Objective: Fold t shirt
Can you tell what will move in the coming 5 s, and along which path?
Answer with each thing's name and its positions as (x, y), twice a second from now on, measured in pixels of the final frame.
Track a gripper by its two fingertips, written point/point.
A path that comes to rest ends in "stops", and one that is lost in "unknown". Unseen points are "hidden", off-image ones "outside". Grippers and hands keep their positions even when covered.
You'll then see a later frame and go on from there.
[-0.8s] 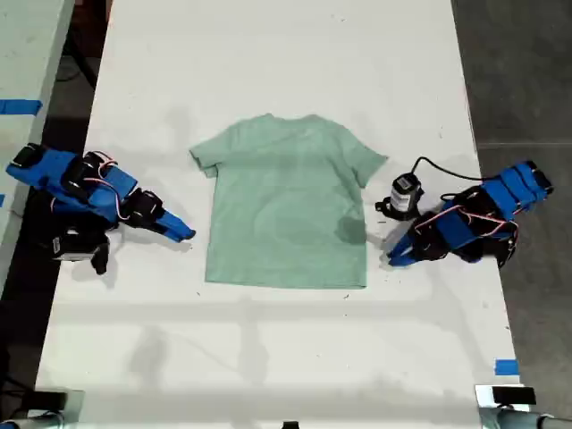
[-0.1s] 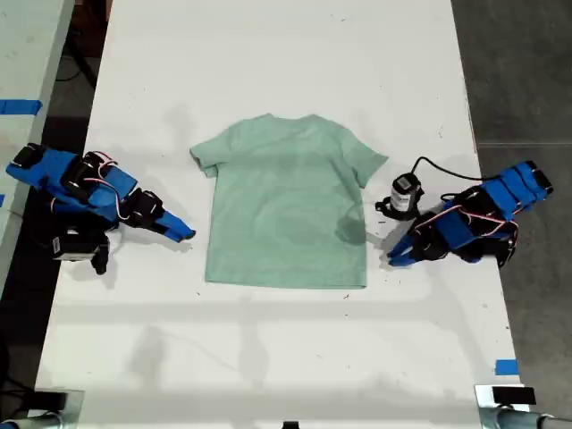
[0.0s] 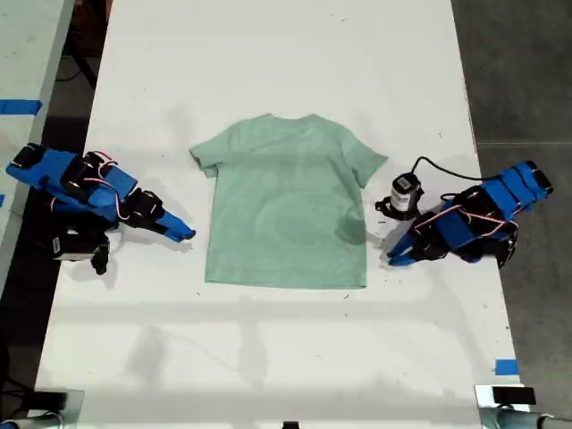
green t-shirt: (288, 201) (288, 201) (288, 201) (288, 201) (288, 201) (287, 202) (287, 203) (285, 205) (280, 209) stops
robot's right gripper: (392, 258)/(392, 261) (383, 216)/(381, 216) (378, 209)/(365, 203) (399, 164)/(371, 160) (393, 169)/(375, 163) (383, 165)/(372, 160) (379, 170)/(378, 170) (331, 142)/(329, 142) (301, 196)/(283, 201) (347, 147)/(327, 147) (380, 214)/(378, 214)

